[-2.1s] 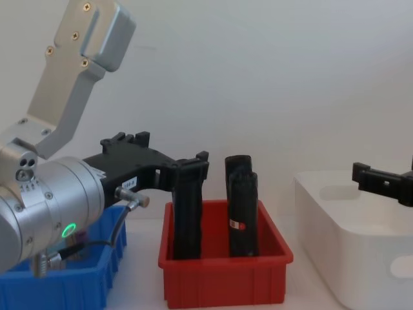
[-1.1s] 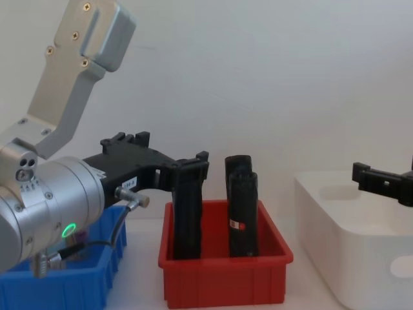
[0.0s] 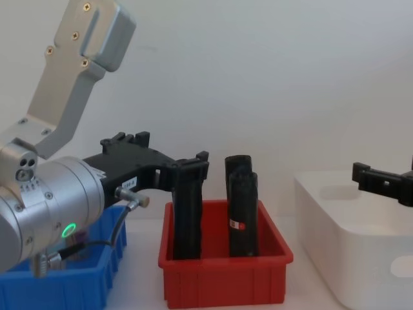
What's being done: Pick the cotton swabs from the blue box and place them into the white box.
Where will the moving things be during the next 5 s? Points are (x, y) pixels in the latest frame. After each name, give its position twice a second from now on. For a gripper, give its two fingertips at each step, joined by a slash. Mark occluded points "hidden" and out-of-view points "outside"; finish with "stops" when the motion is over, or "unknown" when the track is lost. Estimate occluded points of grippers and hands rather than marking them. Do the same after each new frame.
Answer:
cotton swab jar with light blue lid: (48, 260) (48, 260) (48, 260) (48, 260) (48, 260) (45, 259) (37, 259) (35, 258) (52, 257) (63, 216) (87, 178)
blue plastic box: (56, 259) (56, 259) (56, 259) (56, 259) (56, 259) (56, 259) (56, 259) (57, 259) (66, 258) stops
left gripper: (144, 139)/(204, 160) (138, 141)/(197, 160) (108, 158)/(166, 174) (71, 179)/(128, 194) (50, 203)/(104, 217) (38, 222)/(84, 233) (34, 232)/(64, 239) (35, 237)/(57, 243) (52, 238)/(74, 243) (65, 189)/(88, 196) (87, 148)/(114, 160)

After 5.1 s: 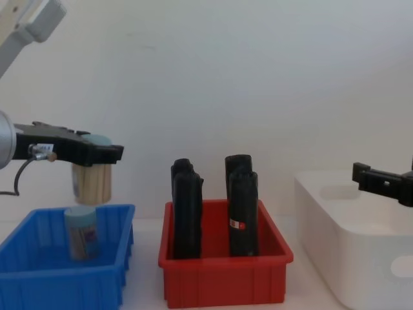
cotton swab jar with light blue lid: (92, 170) (143, 159) (203, 146) (240, 137) (258, 132) (262, 131) stops
left gripper: (92, 139)/(119, 153) (142, 127)/(170, 139) (204, 113)/(231, 122) (244, 104)/(270, 111) (262, 98)/(289, 104) (267, 97)/(294, 103) stops
right gripper: (357, 172)/(412, 162) (357, 172)/(412, 162) (357, 172)/(412, 162) (357, 172)/(412, 162) (357, 172)/(412, 162) (357, 172)/(412, 162) (351, 171)/(408, 161) (328, 170)/(384, 158) (304, 165)/(358, 152) (280, 160)/(332, 146) (260, 155)/(309, 141)

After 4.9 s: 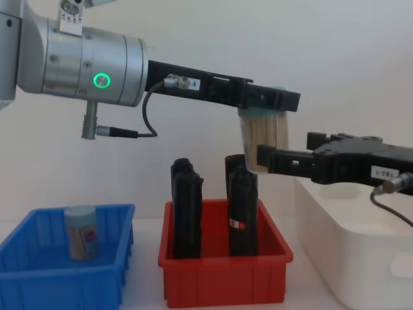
cotton swab jar with light blue lid: (264, 130) (263, 130) (262, 129) (261, 129) (268, 126) (302, 127) (336, 140) (362, 157) (365, 170) hidden hidden
left gripper: (268, 96)/(296, 102) (267, 96)/(297, 102) (266, 96)/(298, 102) (265, 96)/(299, 103) (257, 95)/(301, 103) stops
right gripper: (261, 156)/(312, 141) (255, 154)/(300, 142) (248, 152)/(288, 142) (242, 150)/(276, 142) (248, 148)/(282, 140) (282, 148)/(314, 141) (317, 158)/(346, 152) (344, 173)/(370, 169) (347, 188)/(377, 183) (342, 190)/(386, 185) (349, 161)/(398, 155)

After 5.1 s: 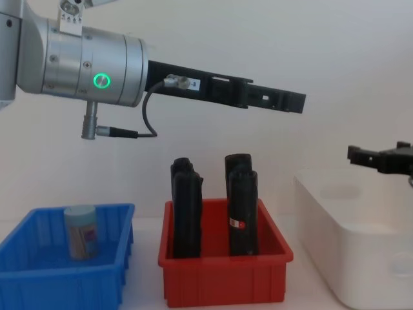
left gripper: (257, 95)/(301, 103) (250, 100)/(296, 110) (237, 109)/(285, 123) (211, 119)/(262, 137) (185, 128)/(239, 149) (160, 136)/(217, 157) (145, 138)/(205, 160) stops
right gripper: (351, 153)/(400, 148) (358, 140)/(409, 135) (360, 144)/(412, 137) (359, 155)/(412, 147) (358, 166)/(412, 157) (357, 172)/(412, 162) (357, 172)/(412, 162) (356, 172)/(412, 162) (352, 172)/(409, 163) (328, 173)/(382, 162) (294, 177)/(340, 162)

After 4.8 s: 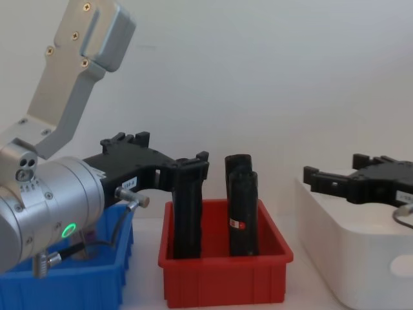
black bag roll with red label: (243, 222) (243, 222) (243, 222) (243, 222) (242, 222) (241, 206) (254, 164) (292, 136) (337, 139) (377, 153) (395, 209)
right gripper: (308, 175)/(357, 161) (272, 180)/(315, 164) (241, 184)/(283, 169) (227, 189)/(264, 174) (222, 191)/(247, 180) (223, 172)/(248, 164) (239, 127)/(264, 123) (278, 96)/(303, 94) (323, 99)/(348, 96) (361, 103)/(387, 101) (367, 116)/(405, 112)

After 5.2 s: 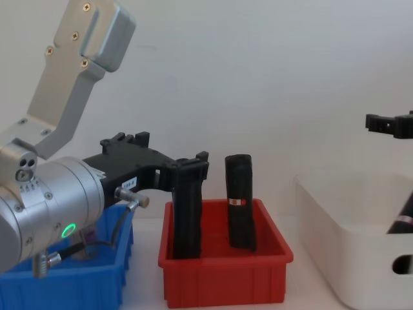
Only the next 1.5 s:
black bag roll with red label: (402, 231) (376, 243) stops

